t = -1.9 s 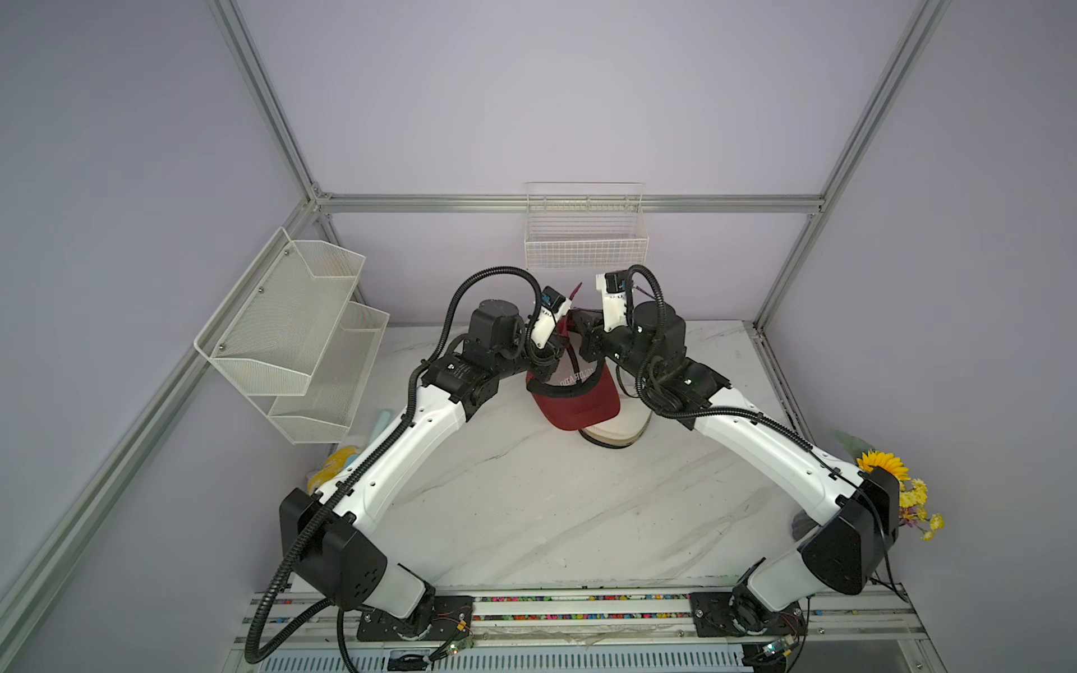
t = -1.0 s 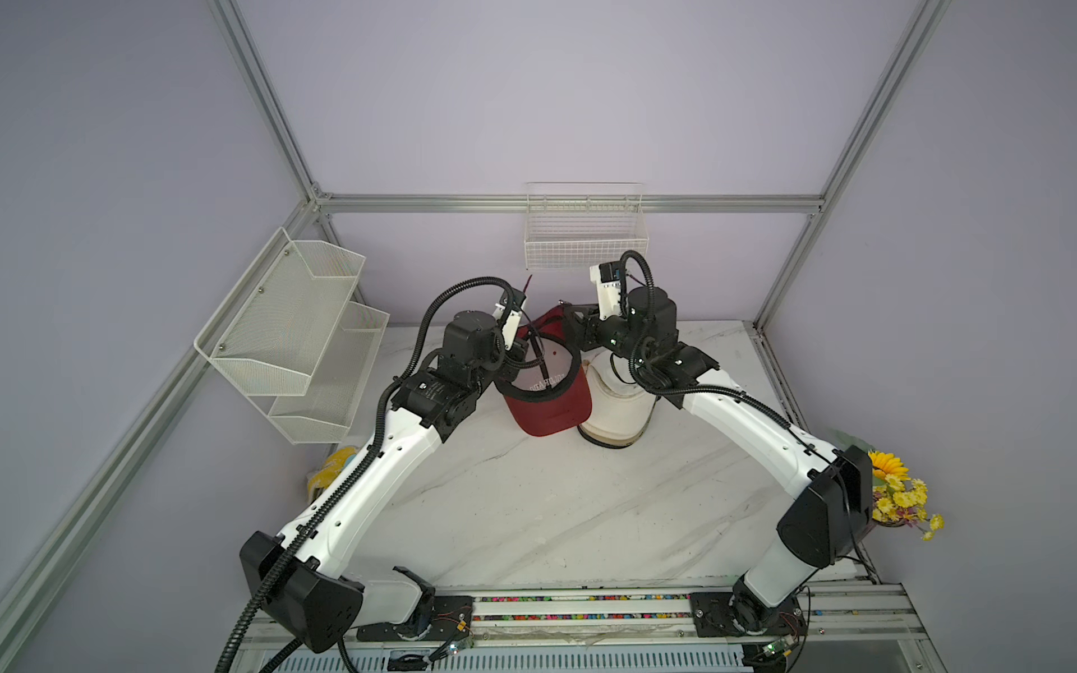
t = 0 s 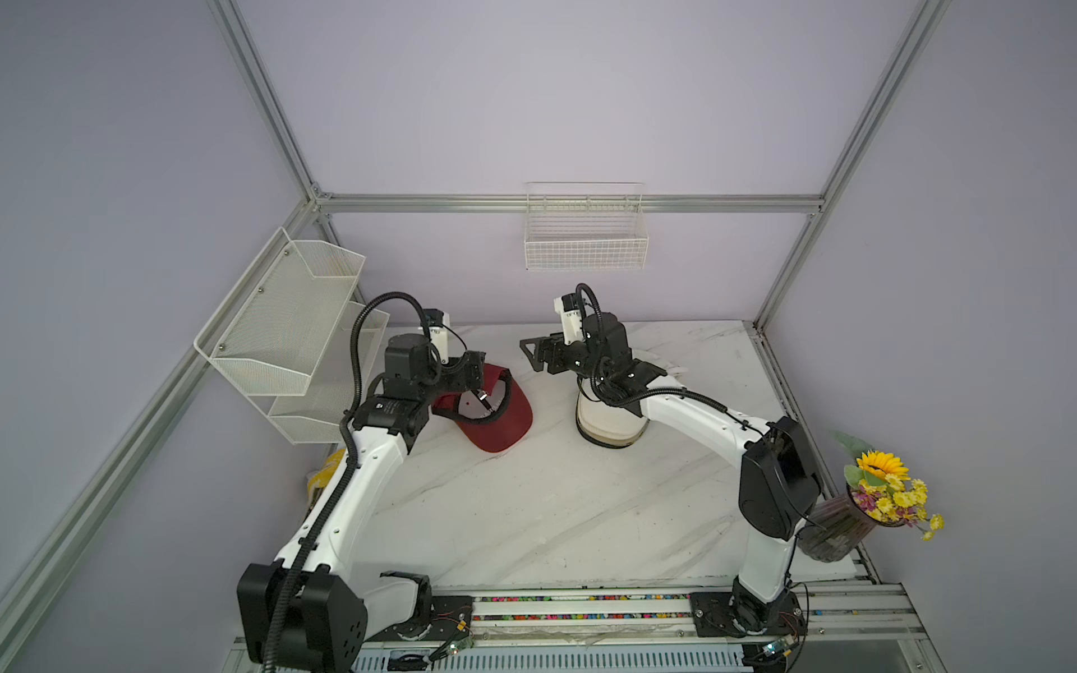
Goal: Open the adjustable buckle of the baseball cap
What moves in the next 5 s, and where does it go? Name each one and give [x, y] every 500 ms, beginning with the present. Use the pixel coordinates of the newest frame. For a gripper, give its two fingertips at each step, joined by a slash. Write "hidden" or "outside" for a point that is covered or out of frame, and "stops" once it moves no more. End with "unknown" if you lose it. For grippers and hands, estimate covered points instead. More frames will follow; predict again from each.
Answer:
robot's left gripper: [438, 355]/[482, 356] [403, 428]/[446, 422] [405, 423]/[446, 418] stops
robot's right gripper: [521, 343]/[550, 337] [560, 323]/[592, 317] [576, 325]/[608, 320] [574, 322]/[605, 316] [571, 318]/[600, 313] [571, 316]/[600, 311] [558, 306]/[586, 303] [540, 307]/[566, 303] [543, 291]/[575, 284] [538, 238]/[575, 237] [598, 262]/[638, 259]

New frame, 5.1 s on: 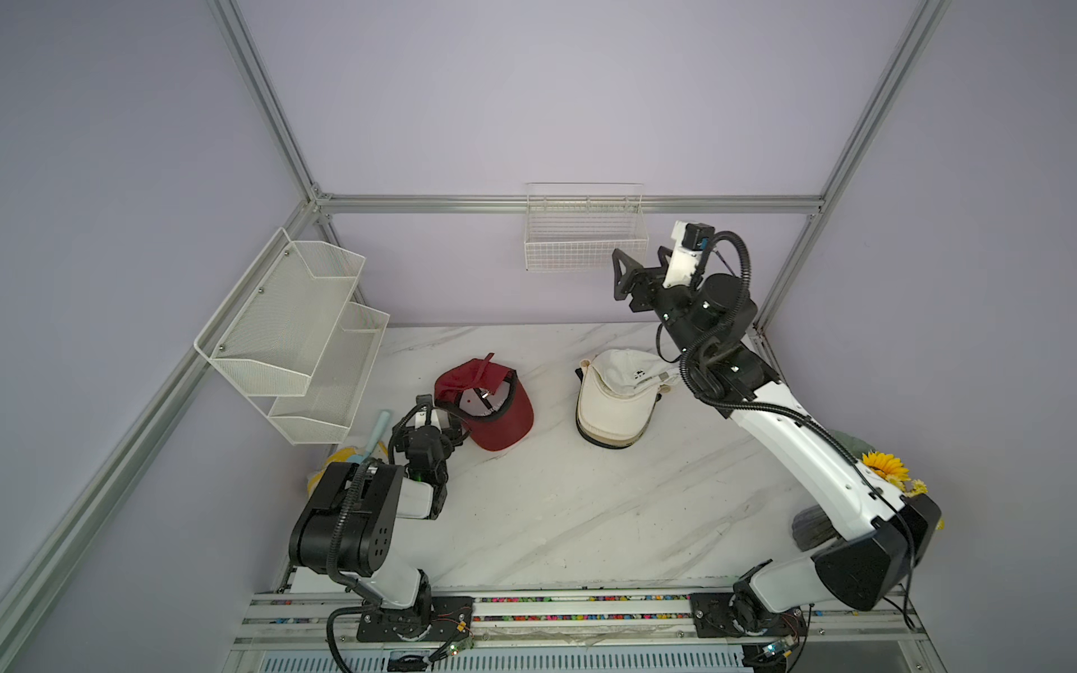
white baseball cap: [619, 390] [619, 390] [619, 390] [619, 390] [620, 390] [621, 389] [605, 382] [589, 375] [573, 370] [559, 372] [545, 373]
robot's left gripper: [406, 419]/[447, 413] [406, 419]/[447, 414] [406, 419]/[447, 414] [408, 375]/[454, 373] [571, 344]/[604, 368] [595, 346]/[614, 363] [603, 361]/[604, 362] [604, 344]/[605, 345] [576, 328]/[577, 329] [563, 331]/[564, 331] [554, 326]/[555, 327]
robot's right gripper: [617, 251]/[659, 248] [636, 273]/[679, 268] [613, 306]/[653, 299] [615, 307]/[656, 302] [677, 317]/[718, 326] [690, 327]/[730, 339] [696, 325]/[736, 337] [694, 325]/[734, 337] [664, 345]/[705, 348] [602, 370]/[639, 357] [561, 387]/[592, 368]

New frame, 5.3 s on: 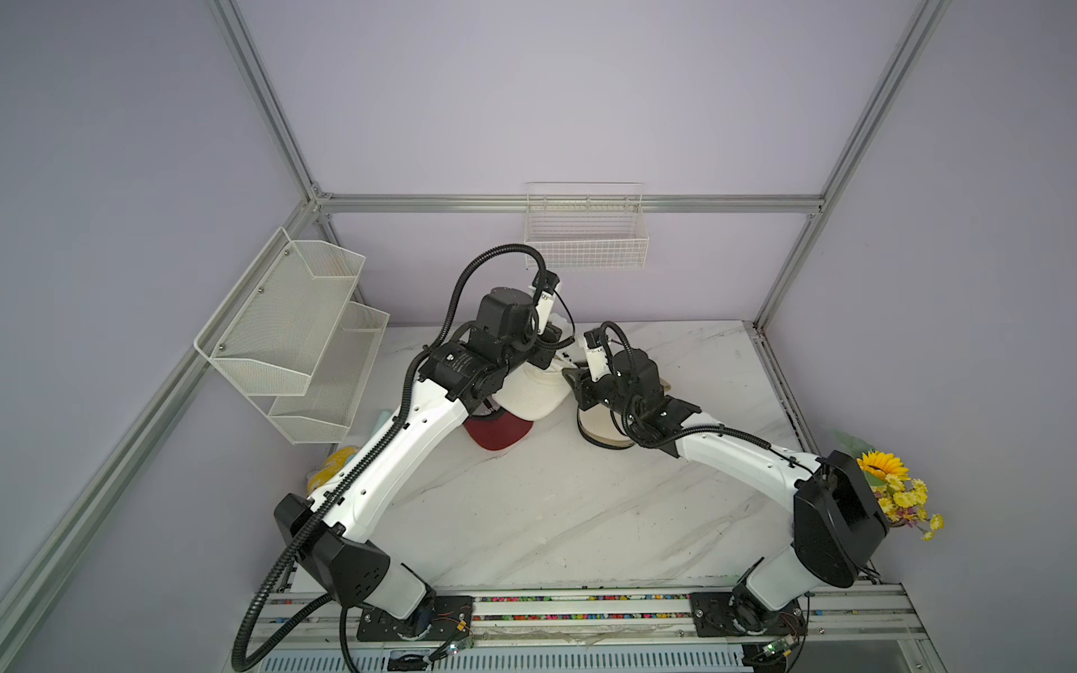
white baseball cap: [537, 374] [562, 370] [574, 375] [574, 366] [578, 374] [579, 363] [581, 354] [572, 355] [558, 358] stops
robot's left gripper: [548, 324]/[549, 324] [529, 345]/[555, 359] [565, 334]/[603, 372] [573, 329]/[605, 365] [574, 330]/[605, 366] [550, 327]/[587, 363] [551, 329]/[588, 363] [579, 335]/[585, 340] [565, 324]/[566, 325] [556, 317]/[557, 318] [552, 314]/[553, 314]
robot's right gripper: [563, 371]/[573, 366] [570, 317]/[571, 317] [565, 317]/[566, 316] [574, 317]/[574, 317] [577, 318]/[578, 317] [582, 303]/[583, 303] [583, 301]/[584, 301] [585, 303]/[586, 303] [588, 333]/[620, 317] [598, 375]/[630, 359] [592, 361]/[623, 348]

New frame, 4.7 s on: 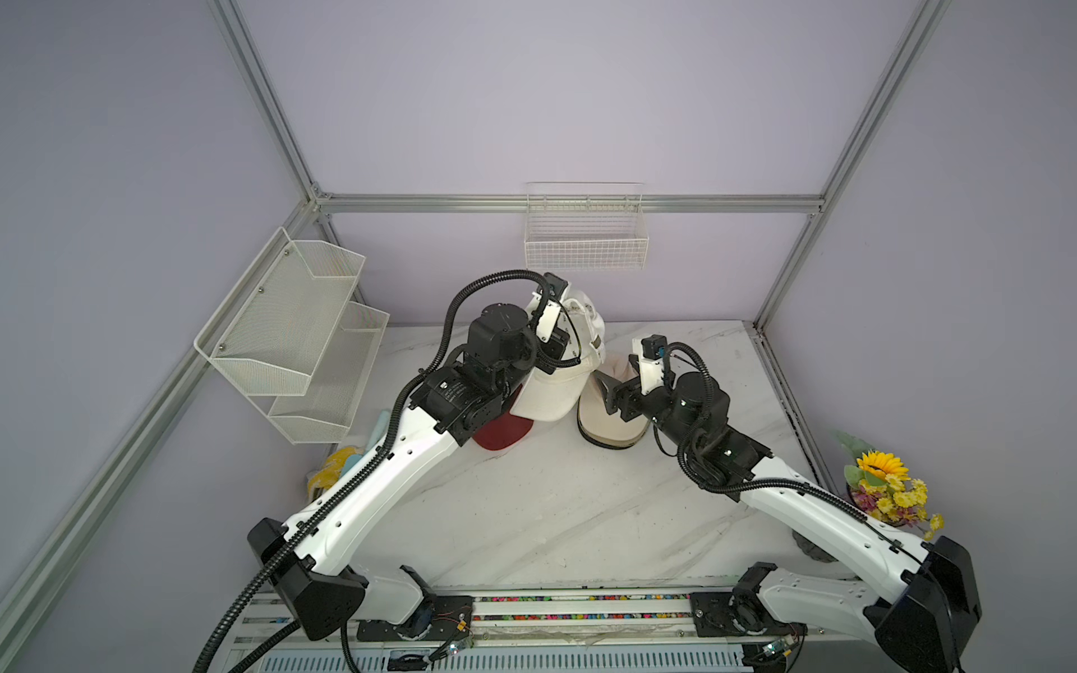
white baseball cap: [557, 355] [552, 348] [577, 347] [601, 343] [596, 358] [592, 363] [591, 362] [592, 362] [594, 362] [597, 359] [599, 340]
robot's left gripper: [556, 314]/[557, 315] [543, 309]/[544, 309] [546, 338]/[547, 339] [524, 349]/[568, 380] [578, 323]/[619, 355] [607, 323]/[628, 342] [614, 329]/[630, 345] [617, 338]/[630, 353] [624, 348]/[630, 356] [626, 352]/[627, 353] [605, 367]/[606, 368]
robot's right gripper: [597, 372]/[629, 357] [593, 354]/[623, 343] [622, 334]/[623, 333] [635, 322]/[636, 321] [624, 328]/[625, 327] [620, 329]/[621, 329] [618, 328]/[619, 328] [618, 327]/[619, 327] [619, 328]/[619, 327] [622, 326]/[622, 326] [628, 281]/[629, 281]

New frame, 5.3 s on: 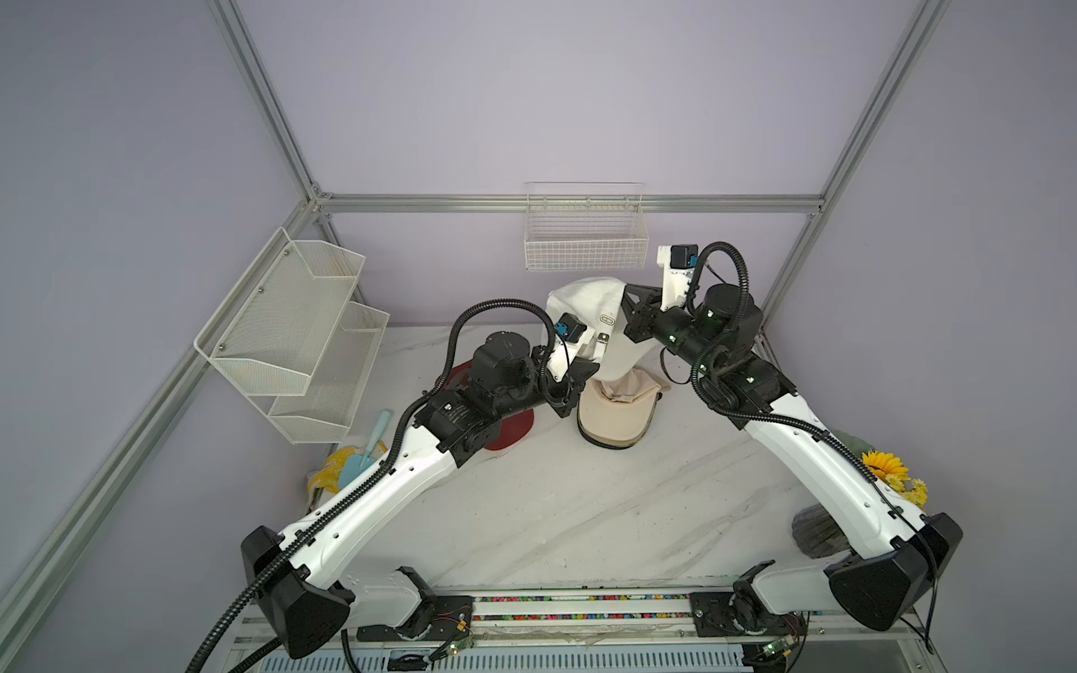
white baseball cap: [601, 326] [598, 314] [595, 302] [592, 293] [592, 293] [591, 297] [591, 299] [591, 299] [592, 305] [601, 321] [578, 346]
robot's left gripper: [598, 369]/[598, 370] [588, 353]/[588, 354] [554, 347]/[593, 375] [571, 338]/[608, 371] [575, 322]/[606, 346] [587, 312]/[616, 334] [584, 304]/[603, 318] [596, 310]/[608, 320] [600, 313]/[601, 314] stops
robot's right gripper: [619, 285]/[620, 285] [607, 280]/[608, 280] [617, 248]/[617, 248] [616, 246]/[616, 246] [614, 248]/[614, 248] [613, 250]/[613, 250] [610, 253]/[610, 253] [609, 253]/[609, 253] [610, 255]/[610, 255] [610, 271]/[617, 271] [590, 299]/[602, 295]

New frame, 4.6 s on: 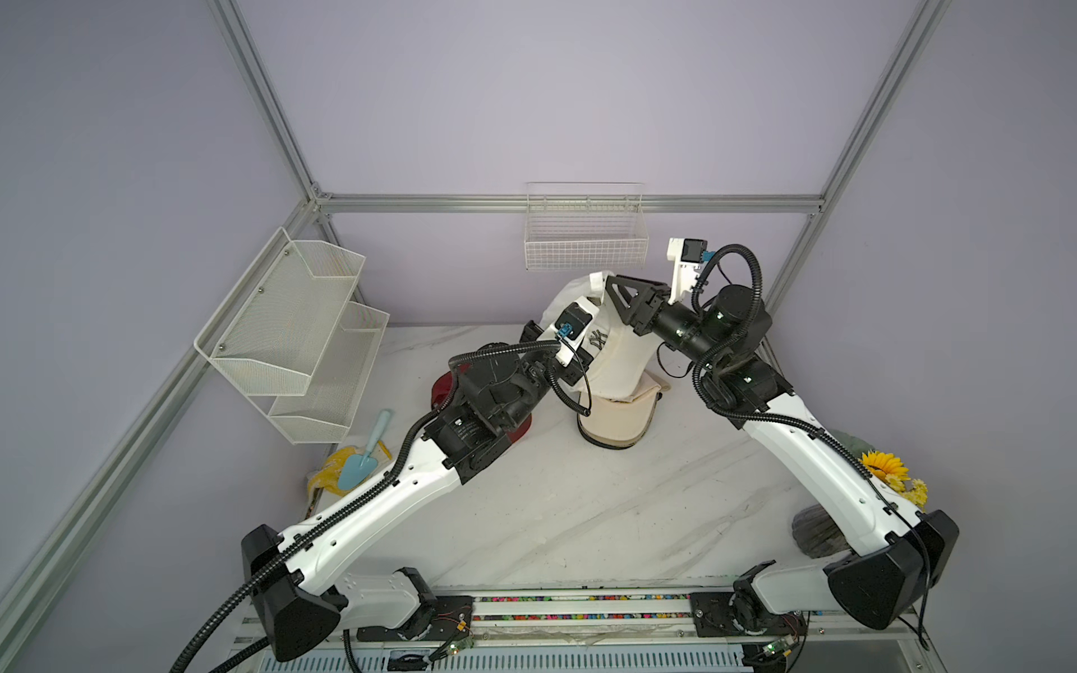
white baseball cap: [599, 335] [572, 348] [572, 357] [579, 372] [591, 375] [582, 384] [571, 389] [588, 379] [552, 378] [525, 383] [511, 389]
robot's left gripper: [591, 311]/[592, 311] [596, 311]/[597, 312] [597, 319]/[598, 320] [573, 313]/[574, 314] [582, 317]/[583, 318] [583, 324]/[584, 324] [580, 323]/[580, 324] [586, 332]/[586, 333] [517, 335]/[518, 336] [423, 345]/[442, 344] [481, 313]/[524, 323]
robot's right gripper: [605, 280]/[615, 279] [589, 300]/[601, 295] [590, 306]/[593, 304] [599, 314]/[613, 302] [586, 331]/[599, 315] [583, 329]/[592, 318] [584, 324]/[589, 319] [591, 309]/[592, 308] [574, 296]/[575, 295] [497, 355]/[508, 350] [559, 328]/[582, 319]

